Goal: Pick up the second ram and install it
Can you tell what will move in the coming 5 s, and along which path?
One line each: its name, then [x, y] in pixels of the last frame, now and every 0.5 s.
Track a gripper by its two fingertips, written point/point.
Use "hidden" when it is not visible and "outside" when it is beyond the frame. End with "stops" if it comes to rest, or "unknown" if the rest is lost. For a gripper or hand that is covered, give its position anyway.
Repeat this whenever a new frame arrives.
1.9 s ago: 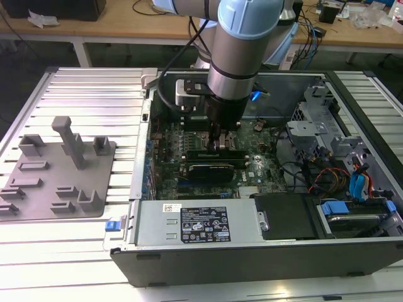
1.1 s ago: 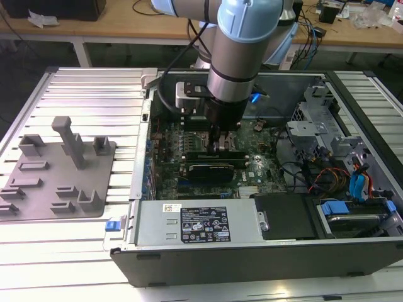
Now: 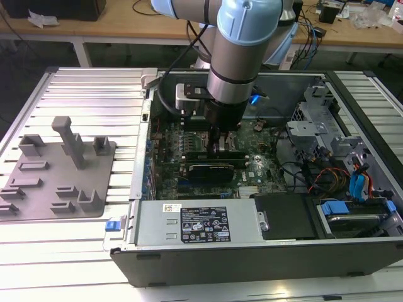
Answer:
gripper: [205, 162]/[205, 167] [206, 156]/[206, 162] [208, 156]/[209, 161] [212, 156]/[212, 161] [213, 158]/[213, 159] [214, 159]/[214, 159] [214, 159]/[214, 159] [215, 159]/[215, 159] [216, 159]/[216, 159] [221, 159]/[221, 159] [230, 159]/[230, 159]

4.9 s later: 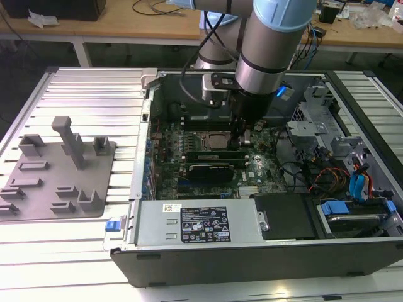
gripper: [228, 159]/[228, 159] [236, 158]/[236, 158] [237, 159]/[237, 159] [236, 160]/[236, 160] [236, 160]/[236, 160] [236, 160]/[236, 160] [236, 161]/[236, 161] [236, 162]/[236, 162] [236, 162]/[236, 162] [236, 162]/[236, 162] [237, 159]/[237, 159]

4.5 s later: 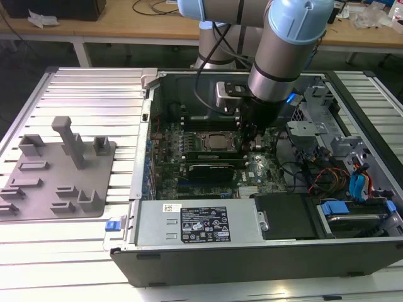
gripper: [236, 162]/[236, 162] [237, 159]/[237, 159] [238, 157]/[238, 157] [231, 157]/[231, 157] [219, 157]/[219, 157] [206, 157]/[206, 157] [202, 157]/[202, 157] [199, 159]/[199, 159] stops

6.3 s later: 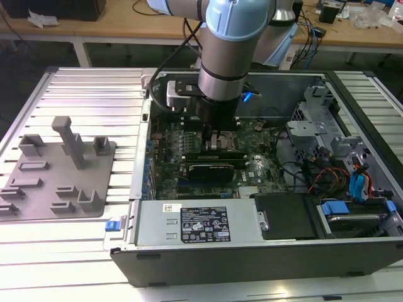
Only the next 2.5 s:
gripper: [199, 163]/[199, 163] [199, 163]/[199, 163] [199, 163]/[199, 163] [199, 163]/[199, 163] [199, 158]/[199, 158] [205, 156]/[205, 156]

